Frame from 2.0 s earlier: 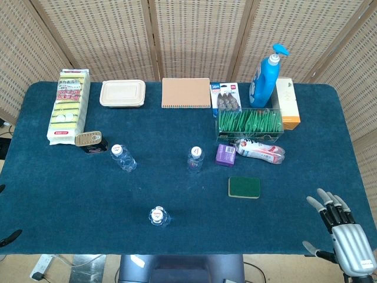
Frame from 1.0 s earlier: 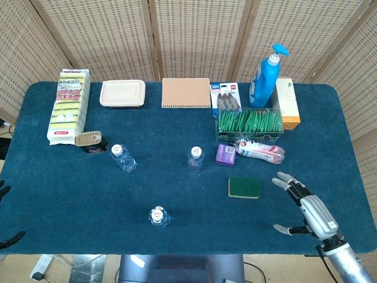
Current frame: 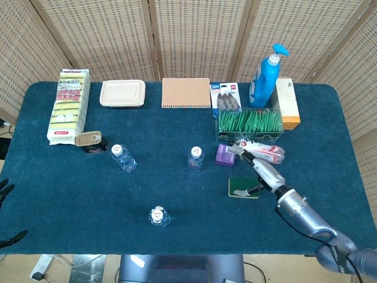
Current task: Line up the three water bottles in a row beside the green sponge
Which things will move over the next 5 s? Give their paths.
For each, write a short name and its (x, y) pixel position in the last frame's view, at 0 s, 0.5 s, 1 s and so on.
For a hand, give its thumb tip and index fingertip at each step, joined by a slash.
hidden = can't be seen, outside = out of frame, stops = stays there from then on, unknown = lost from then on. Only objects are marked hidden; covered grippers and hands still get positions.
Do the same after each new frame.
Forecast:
clear water bottle with white cap: (196, 159) (196, 159) (196, 159) (197, 165) (214, 170) (222, 176) (226, 180) (227, 183) stops
left robot hand: (28, 231)/(14, 185) (29, 229)/(17, 184) (29, 227)/(17, 182) (28, 227)/(15, 182) (30, 229)/(18, 184) (31, 231)/(18, 185) (30, 231)/(18, 186) (30, 232)/(18, 186) (36, 233)/(28, 186) (72, 237)/(78, 189) (113, 237)/(123, 191)
right robot hand: (234, 192)/(227, 149) (212, 181)/(209, 140) (194, 173)/(192, 136) (189, 171)/(190, 156) (205, 178)/(206, 162) (214, 185)/(214, 168) (220, 190)/(215, 168) (225, 195)/(221, 157) (268, 212)/(266, 166) (310, 244)/(320, 196) (308, 247)/(316, 199)

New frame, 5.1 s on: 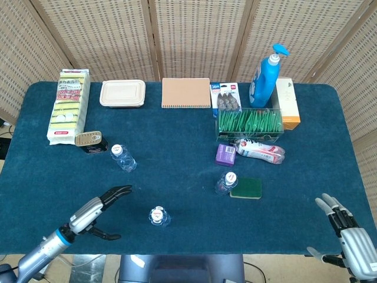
clear water bottle with white cap: (160, 216) (160, 216) (159, 215) (159, 209) (168, 194) (190, 182) (198, 182) (198, 184) stops
left robot hand: (121, 236)/(132, 191) (146, 237)/(158, 193) (158, 231)/(168, 202) (167, 219)/(173, 205) (178, 202)/(181, 191) (198, 191)/(201, 180) (205, 190)/(208, 179) (207, 192)/(212, 164) (205, 195)/(210, 155) (180, 188)/(182, 142) (132, 167)/(125, 116)
right robot hand: (307, 248)/(316, 199) (307, 249)/(315, 200) (309, 248)/(318, 198) (311, 247)/(321, 197) (311, 247)/(320, 197) (309, 245)/(317, 196) (310, 244)/(318, 195) (314, 240)/(324, 192) (319, 237)/(332, 189) (317, 239)/(330, 192) (312, 243)/(323, 195)

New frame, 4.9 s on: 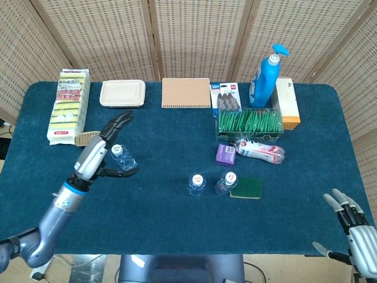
clear water bottle with white cap: (124, 158) (124, 158) (124, 158) (124, 158) (123, 161) (135, 174) (157, 187) (166, 187) (166, 185) (164, 187) (163, 188)
left robot hand: (138, 169)/(133, 117) (105, 159)/(91, 111) (117, 163)/(106, 127) (128, 165)/(118, 133) (132, 165)/(130, 147) (143, 177)/(147, 167) (166, 192)/(169, 181) (174, 193)/(177, 182) (174, 192)/(177, 175) (174, 195)/(177, 162) (166, 196)/(166, 156)
right robot hand: (313, 242)/(324, 195) (310, 244)/(319, 196) stops

